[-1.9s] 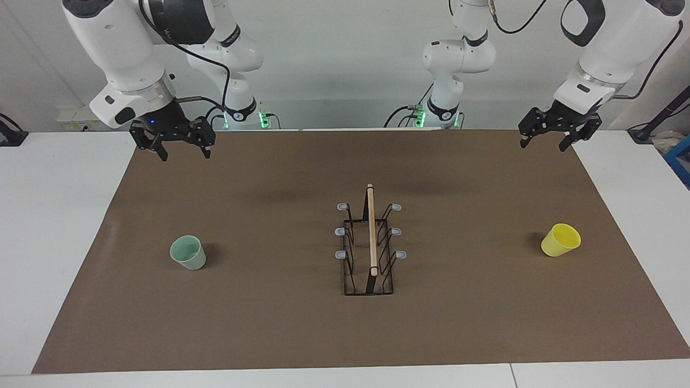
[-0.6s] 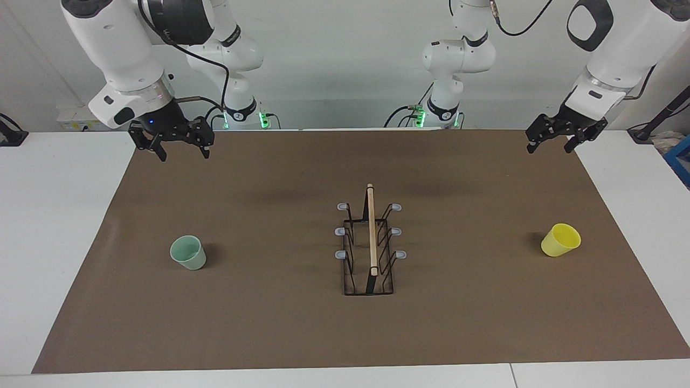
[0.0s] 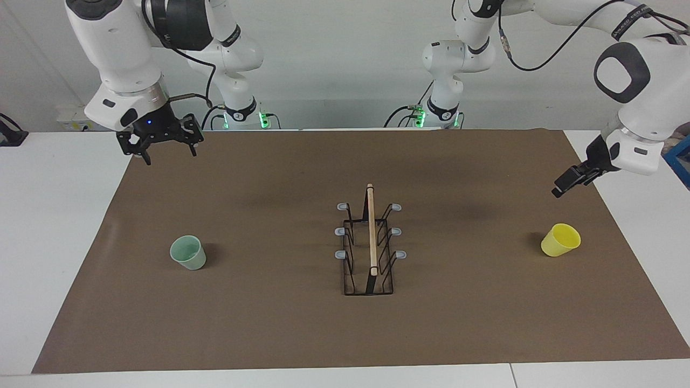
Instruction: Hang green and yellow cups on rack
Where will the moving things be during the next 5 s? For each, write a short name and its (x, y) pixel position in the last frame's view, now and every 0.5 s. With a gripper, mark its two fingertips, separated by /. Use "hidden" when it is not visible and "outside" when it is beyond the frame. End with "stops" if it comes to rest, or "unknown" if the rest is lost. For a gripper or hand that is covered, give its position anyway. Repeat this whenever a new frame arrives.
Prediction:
green cup: (188, 252) (188, 252) (188, 252) (188, 252) (188, 252) (188, 252) (188, 252) (188, 252) (181, 253) (173, 252) (174, 250)
yellow cup: (561, 239) (561, 239) (561, 239) (561, 239) (561, 239) (561, 239) (560, 240) (549, 248) (540, 251) (515, 232) (481, 232)
robot's left gripper: (562, 203)/(584, 188) (579, 240)/(584, 215) (599, 260)/(595, 233) (596, 267)/(584, 241) (584, 259)/(563, 234) (571, 253)/(549, 229) (562, 259)/(545, 241) (554, 266)/(539, 250) (545, 268)/(530, 251) (527, 253)/(521, 238) (496, 252)/(501, 237)
robot's right gripper: (147, 163)/(189, 153) (138, 166)/(173, 148) (139, 189)/(152, 161) (183, 228)/(188, 200) (208, 244)/(208, 217) (210, 253)/(208, 228) (209, 263)/(206, 238) (198, 273)/(191, 249) (186, 277)/(178, 255) (179, 275)/(174, 260) (180, 274)/(178, 259)

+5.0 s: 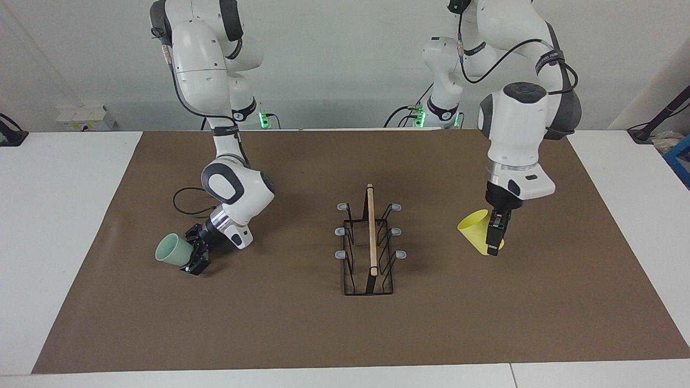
green cup: (174, 250) (186, 232) (199, 216) (237, 196) (268, 187) (284, 179) (288, 181) (314, 191) (339, 203) (346, 202) (344, 206)
yellow cup: (480, 232) (455, 231) (436, 220) (408, 209) (398, 206) (392, 213) stops
robot's left gripper: (495, 253)/(500, 238) (463, 248)/(476, 235) (436, 231)/(451, 220) (411, 220)/(427, 210) (400, 213)/(417, 203) (394, 204)/(412, 193) (401, 200)/(428, 185) (445, 212)/(477, 202) (501, 207)/(534, 205) (540, 180)/(573, 180) (551, 166)/(586, 167)
robot's right gripper: (180, 274)/(178, 259) (191, 256)/(198, 242) (215, 235)/(227, 223) (243, 219)/(257, 207) (283, 206)/(295, 190) (297, 196)/(308, 177) (296, 195)/(310, 175) (339, 202)/(353, 184) (347, 214)/(360, 198) (353, 213)/(366, 197) (352, 219)/(365, 204)

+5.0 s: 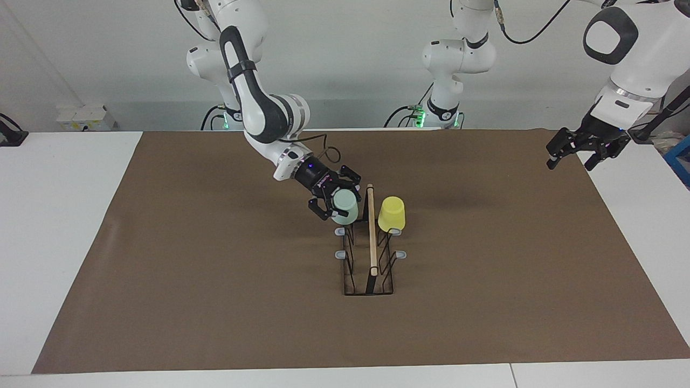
robot's left gripper: (550, 165)/(585, 167) (531, 157)/(566, 159) (525, 153)/(561, 156) (524, 152)/(561, 155) (522, 149)/(559, 151) stops
robot's right gripper: (353, 219)/(365, 204) (356, 227)/(368, 213) (353, 229)/(368, 211) (351, 224)/(373, 201) (347, 219)/(370, 197) (341, 221)/(363, 200) (322, 233)/(338, 213) (283, 240)/(296, 212) (236, 217)/(253, 185) (219, 192)/(244, 164) (213, 169)/(247, 155)

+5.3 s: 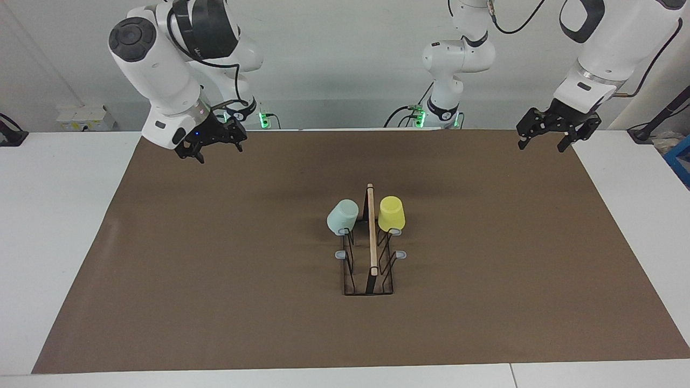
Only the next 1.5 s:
robot's right gripper: (206, 160)/(241, 150) (182, 162)/(219, 155) (191, 157)/(230, 156) (176, 159)/(214, 159)

